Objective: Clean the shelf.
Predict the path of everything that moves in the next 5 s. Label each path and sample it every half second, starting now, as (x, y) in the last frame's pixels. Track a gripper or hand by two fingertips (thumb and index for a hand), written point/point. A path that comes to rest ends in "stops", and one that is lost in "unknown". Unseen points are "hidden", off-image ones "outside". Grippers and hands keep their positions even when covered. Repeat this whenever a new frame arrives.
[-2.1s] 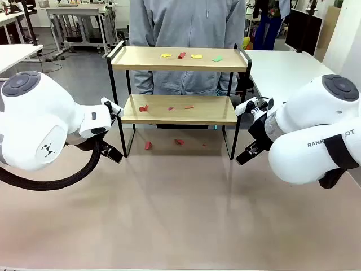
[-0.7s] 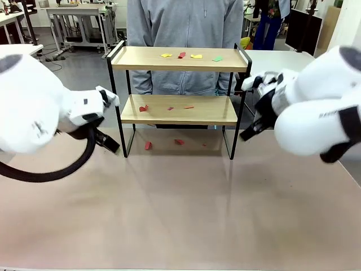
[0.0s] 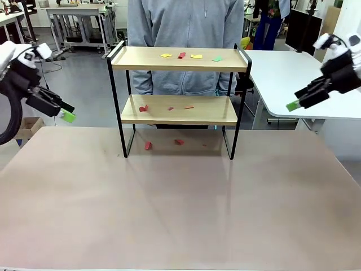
teal microfiber duster: (217, 106) (217, 106) (217, 106) (217, 106) (217, 106) (217, 106) (217, 106) (217, 106) (218, 103) (254, 65) (262, 59)
robot's left gripper: (72, 120)/(73, 111) (73, 126)/(79, 115) (70, 122)/(76, 111) (68, 109)/(73, 100) (67, 106)/(71, 95) (60, 105)/(66, 94) (51, 99)/(58, 88) (49, 97)/(56, 85) stops
robot's right gripper: (298, 97)/(290, 108) (302, 103)/(300, 113) (302, 99)/(300, 110) (311, 93)/(311, 102) (309, 97)/(313, 106) (313, 98)/(318, 107) (313, 93)/(319, 102) stops

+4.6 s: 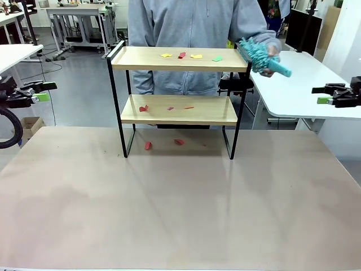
teal microfiber duster: (262, 58) (263, 59) (264, 61) (265, 62) (263, 62) (261, 63) stops
human hand on the right: (274, 61)/(265, 75) (276, 64)/(266, 78) (278, 66)/(266, 80) (280, 69)/(267, 82) (278, 69)/(265, 83) (276, 69)/(263, 83) stops
robot's right gripper: (314, 92)/(319, 100) (314, 92)/(319, 100) (314, 92)/(319, 100) (327, 84)/(329, 93) (350, 46)/(342, 50) (329, 36)/(314, 39) (328, 36)/(312, 40) (315, 41)/(296, 45) (291, 67)/(267, 68) (290, 79)/(266, 80) (277, 88)/(273, 88)

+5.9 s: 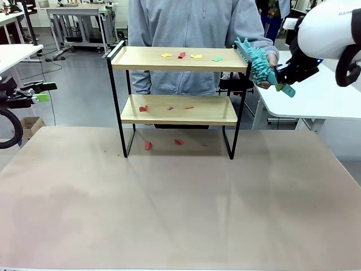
teal microfiber duster: (262, 67) (264, 68) (265, 71) (265, 71) (270, 71) (288, 79) (288, 109) (288, 138) (286, 162) (278, 167) (272, 170)
human hand on the right: (275, 69)/(262, 86) (265, 102)/(257, 109) outside outside outside outside outside outside outside outside outside
robot's right gripper: (282, 89)/(279, 89) (285, 88)/(281, 88) (285, 90)/(281, 90) (285, 90)/(281, 90) (286, 91)/(282, 91) (330, 86)/(326, 86) outside outside (355, 139)/(357, 142) (343, 141)/(345, 144) (343, 142)/(346, 145)

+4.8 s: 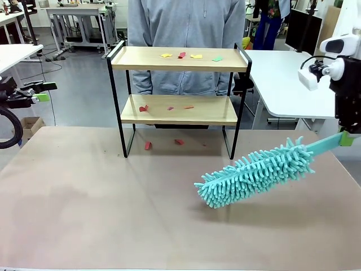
teal microfiber duster: (272, 170) (272, 170) (272, 170) (260, 163) (247, 156) (220, 147) (198, 143) (186, 144) (162, 145) (153, 145) (153, 147)
robot's right gripper: (343, 142)/(345, 145) (343, 142)/(346, 145) (343, 142)/(346, 145) (343, 142)/(346, 145) (336, 142)/(338, 145) (271, 141)/(270, 144) (243, 148)/(241, 150) (238, 151)/(236, 153) (194, 157)/(190, 158) (177, 158)/(173, 159) (177, 162)/(173, 162)

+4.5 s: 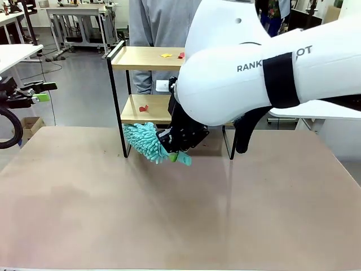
teal microfiber duster: (153, 145) (153, 147) (147, 145) (146, 143) (147, 140) (144, 138) (143, 143) (143, 144) (147, 146) (164, 147) (188, 149)
robot's right gripper: (177, 158)/(173, 159) (177, 162)/(173, 162) (163, 164)/(158, 165) (149, 159)/(145, 159) (148, 155)/(144, 155) (141, 153)/(138, 153) (141, 162)/(137, 162) (140, 163)/(137, 163) (144, 165)/(141, 165) (166, 168)/(162, 168) (193, 169)/(189, 168)

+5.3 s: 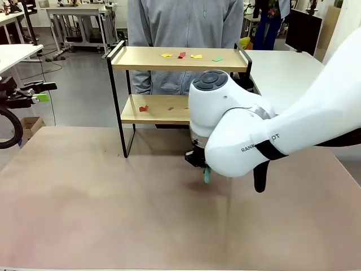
teal microfiber duster: (203, 150) (219, 150) (227, 148) (227, 148) (224, 144) (207, 150) (217, 160) (242, 173) (262, 184) (269, 189) (269, 189)
robot's right gripper: (208, 171)/(204, 171) (230, 173)/(226, 173) (236, 171)/(233, 171) (237, 170)/(233, 170) (244, 162)/(240, 162) (240, 168)/(237, 169) (261, 172)/(258, 174) (305, 180)/(303, 184) (339, 190)/(338, 194) (347, 194)/(346, 198) (347, 194)/(346, 198)

